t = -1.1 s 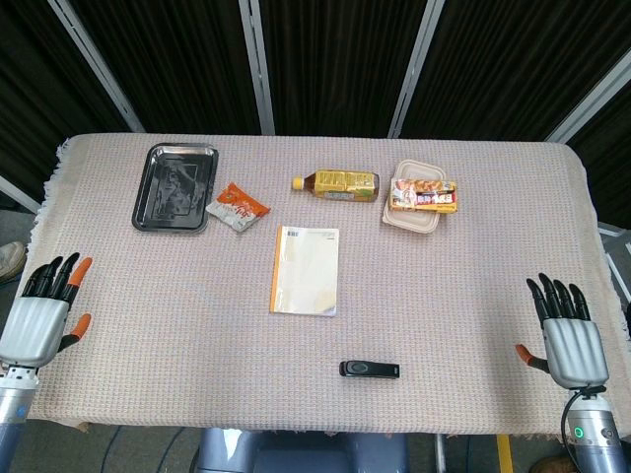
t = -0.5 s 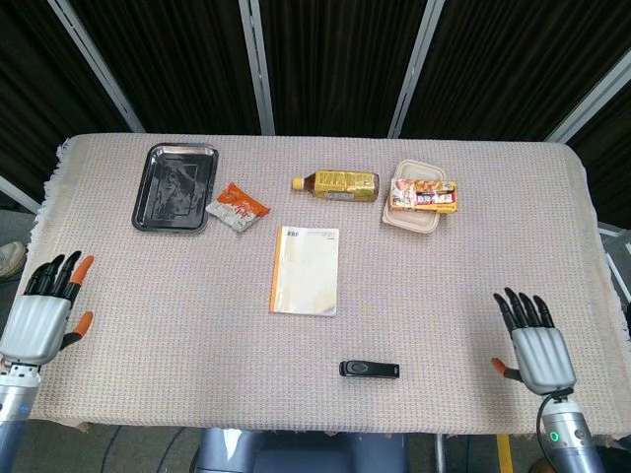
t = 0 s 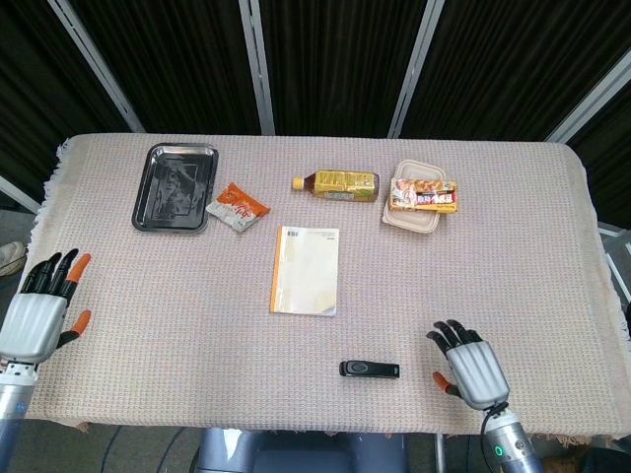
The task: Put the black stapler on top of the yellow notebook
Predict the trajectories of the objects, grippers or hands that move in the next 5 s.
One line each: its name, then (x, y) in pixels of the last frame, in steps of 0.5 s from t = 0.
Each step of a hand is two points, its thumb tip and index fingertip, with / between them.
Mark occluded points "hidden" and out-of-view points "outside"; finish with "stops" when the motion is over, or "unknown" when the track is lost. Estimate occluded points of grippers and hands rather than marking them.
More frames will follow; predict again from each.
black stapler: (370, 370) (370, 370) (370, 370) (370, 370) (370, 370) (370, 375) (369, 377) (364, 369) (346, 350) (322, 328) (307, 296)
right robot hand: (435, 373)/(428, 335) (404, 389)/(394, 357) (377, 395)/(367, 361) (369, 394)/(353, 357) (364, 394)/(348, 358) (364, 391)/(353, 363) (365, 389)/(354, 363) (361, 382)/(348, 354) (342, 363)/(327, 336) (314, 338)/(300, 313) (299, 304)/(284, 279)

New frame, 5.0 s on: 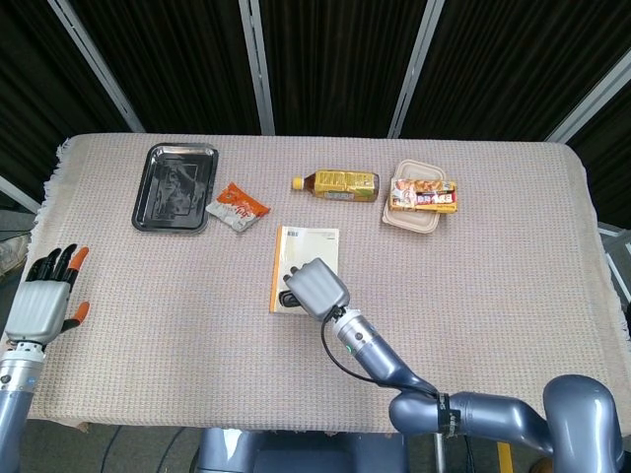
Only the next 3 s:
black stapler: (307, 296) (294, 288) (297, 284) (306, 281) stops
right robot hand: (299, 304)/(284, 279) (286, 296)/(271, 272) (291, 292)/(275, 267) (301, 291)/(284, 265) (297, 288)/(275, 258) (304, 284)/(280, 244) (377, 277)/(360, 223)

